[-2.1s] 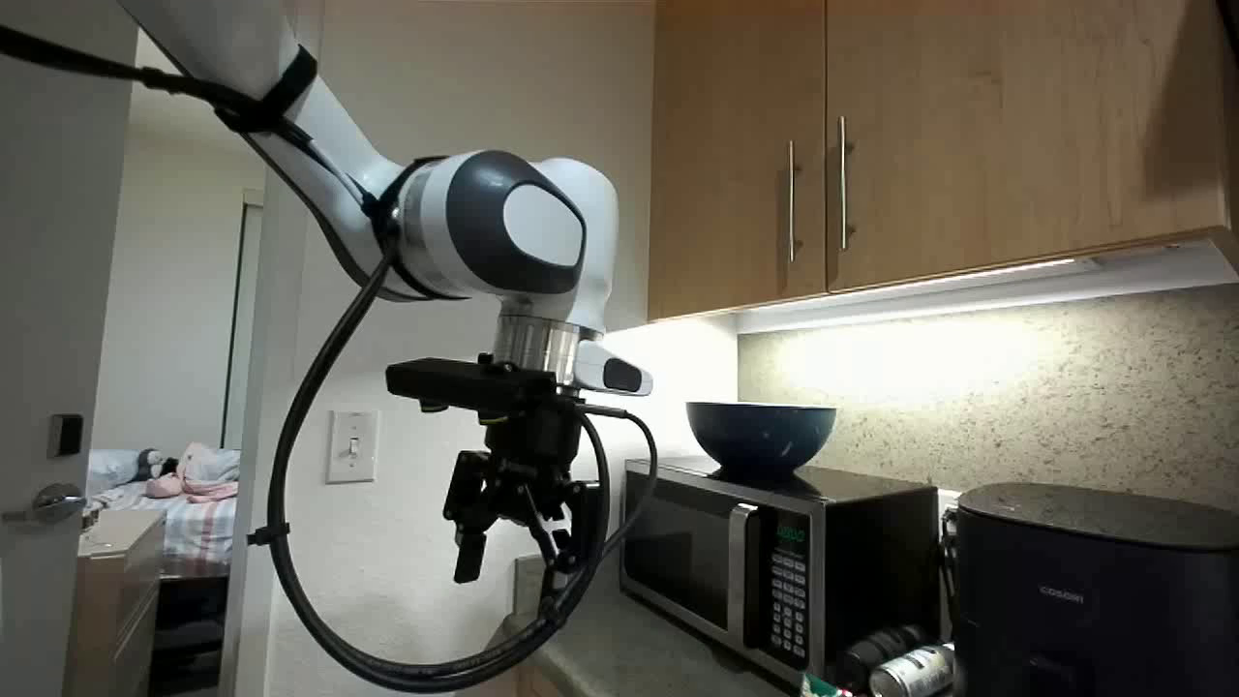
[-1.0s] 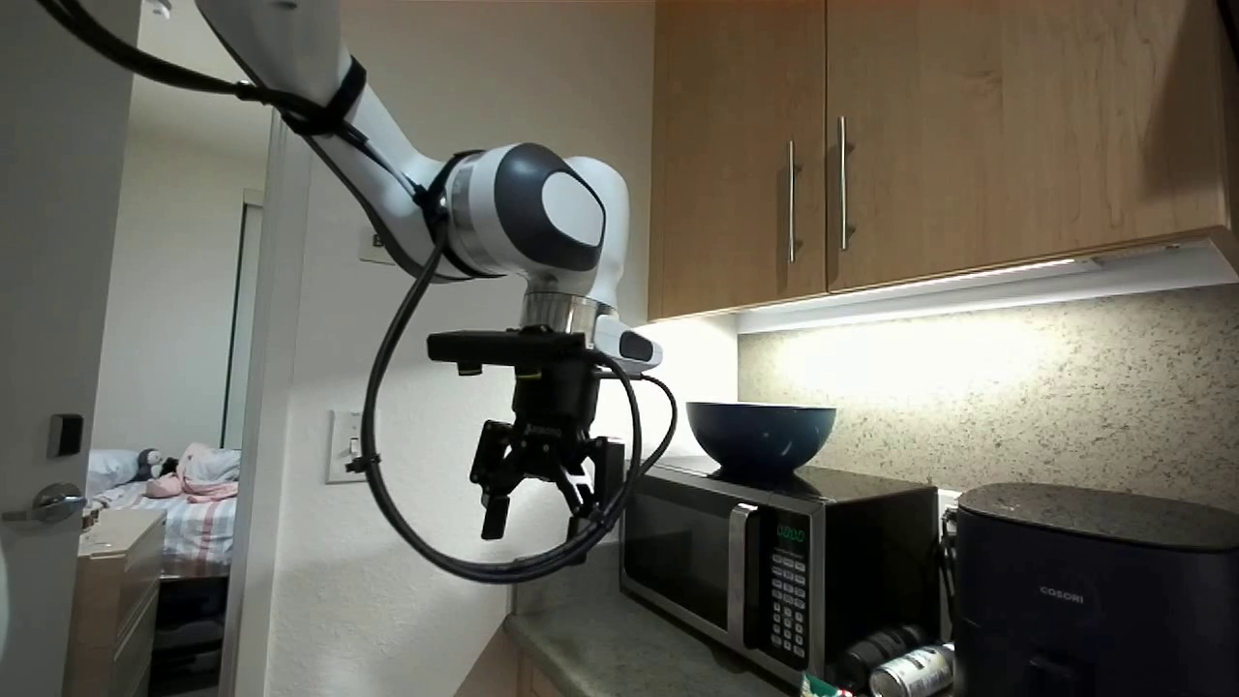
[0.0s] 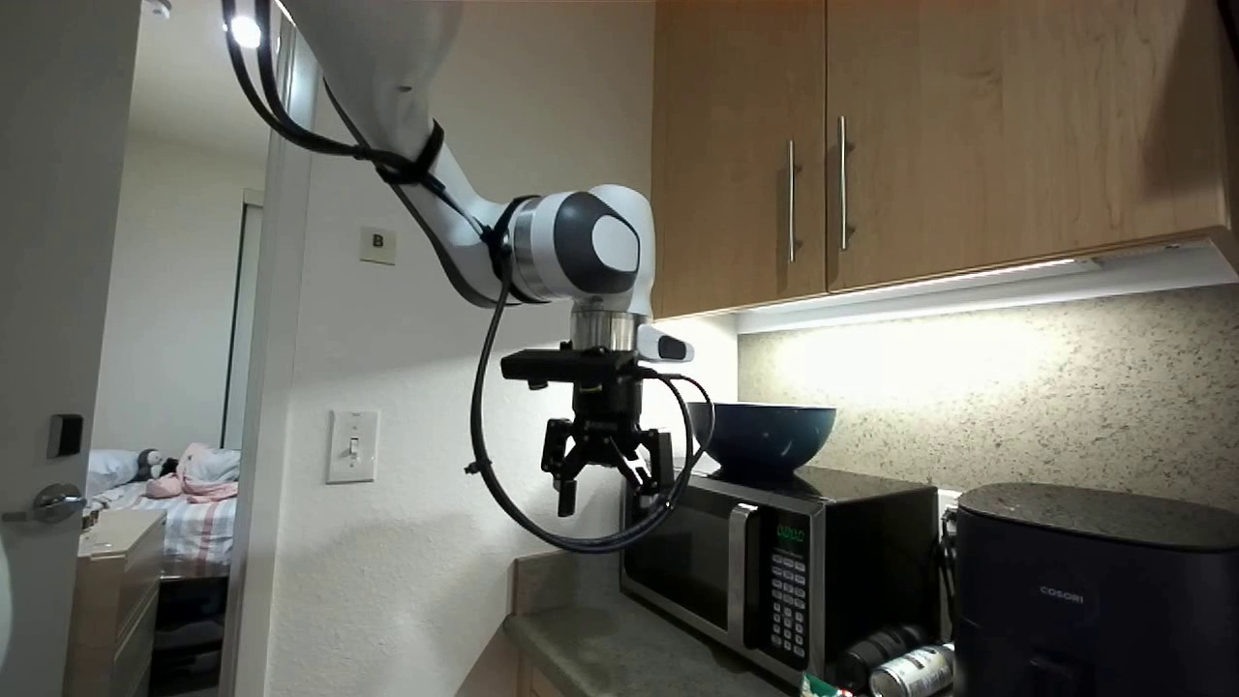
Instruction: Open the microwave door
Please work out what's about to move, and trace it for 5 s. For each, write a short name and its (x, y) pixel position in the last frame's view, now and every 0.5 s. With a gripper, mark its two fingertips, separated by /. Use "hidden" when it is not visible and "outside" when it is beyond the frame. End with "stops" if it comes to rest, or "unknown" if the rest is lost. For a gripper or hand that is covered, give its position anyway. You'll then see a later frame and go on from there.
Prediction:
black microwave door: (681, 548) (681, 548) (681, 548) (681, 548) (681, 548) (681, 548) (681, 548) (681, 548) (681, 548) (678, 551) (658, 560)
gripper: (637, 532)/(570, 518) (647, 535)/(585, 523) (655, 535)/(596, 523) (702, 550)/(648, 541) (717, 551)/(663, 543) (735, 557)/(682, 553) (752, 547)/(700, 546) (756, 550)/(723, 549) (748, 558)/(729, 556) (739, 559)/(719, 556) (653, 568)/(648, 568)

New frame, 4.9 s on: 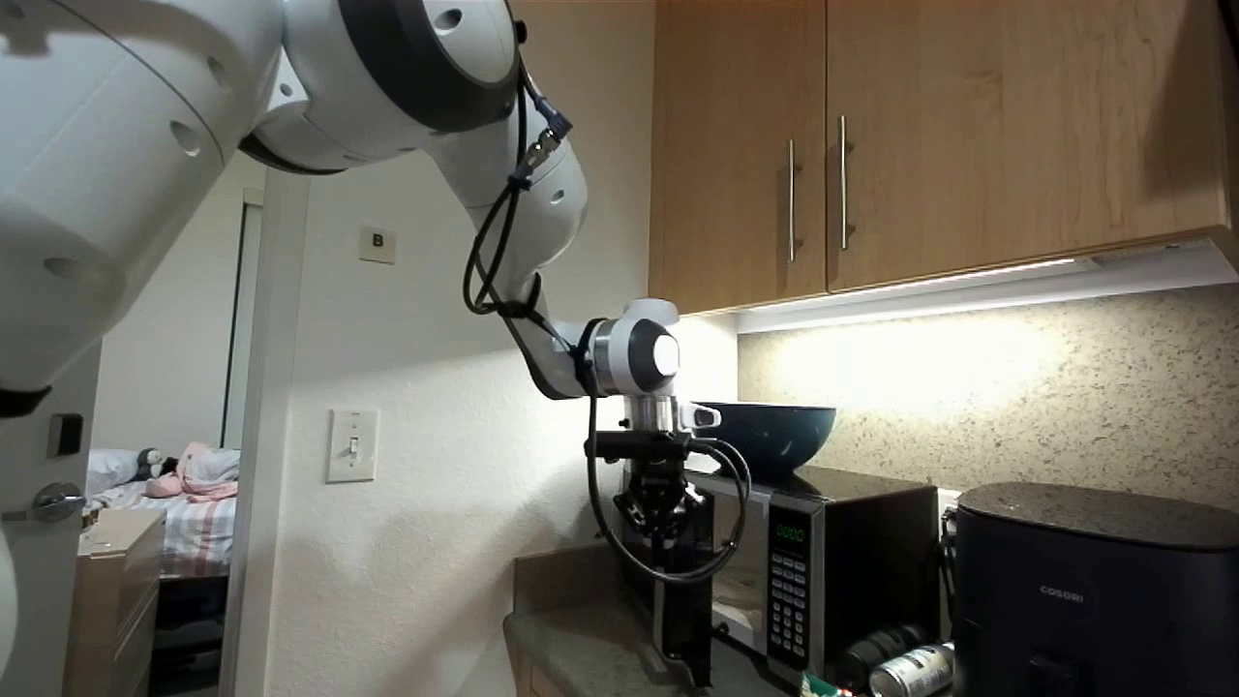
black microwave door: (660, 560) (643, 563) (643, 563) (643, 563) (643, 563) (643, 563) (647, 563) (656, 562) (656, 562) (646, 562) (630, 564)
gripper: (665, 567)/(658, 566) (620, 559)/(592, 557) (635, 511)/(574, 511) (652, 494)/(586, 495) (690, 469)/(631, 469) (691, 481)/(633, 480) (709, 494)/(653, 495) (717, 460)/(663, 462) (744, 462)/(693, 466) (726, 497)/(676, 501) (687, 494)/(635, 497)

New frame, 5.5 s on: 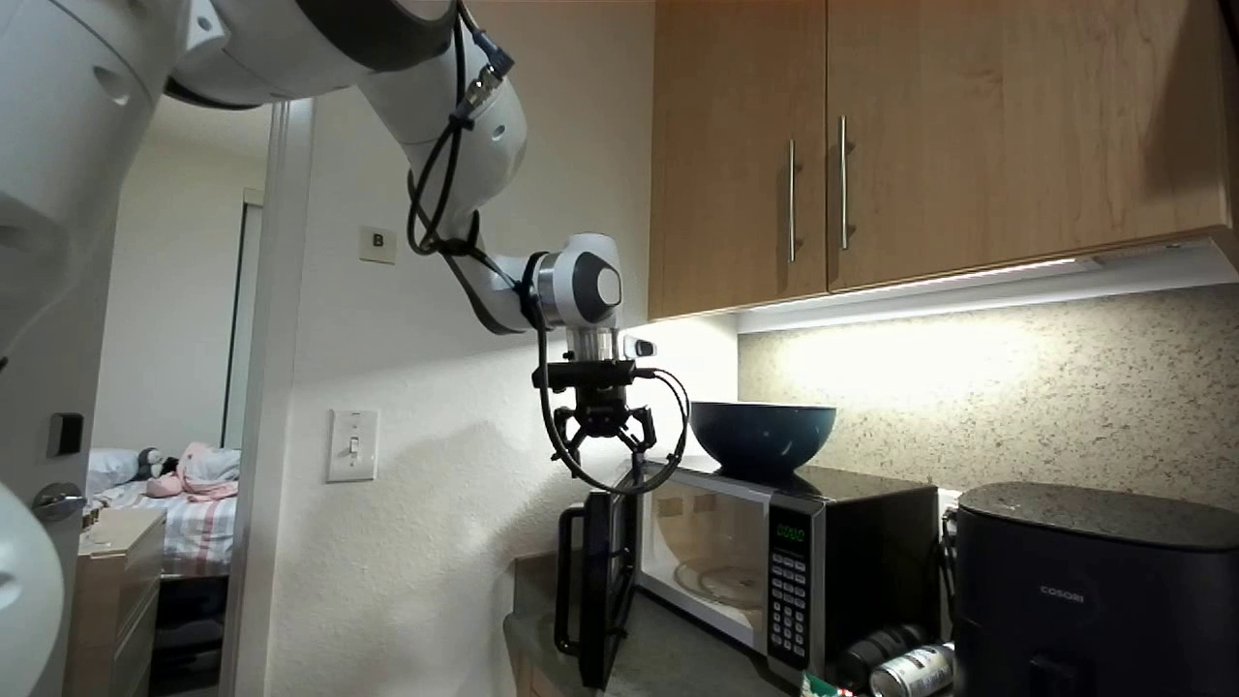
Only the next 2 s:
black microwave door: (612, 565) (612, 565) (612, 565) (593, 563) (574, 560)
gripper: (634, 479)/(579, 479) (668, 442)/(613, 443) (691, 487)/(636, 491) (668, 509)/(613, 513) (609, 497)/(552, 501)

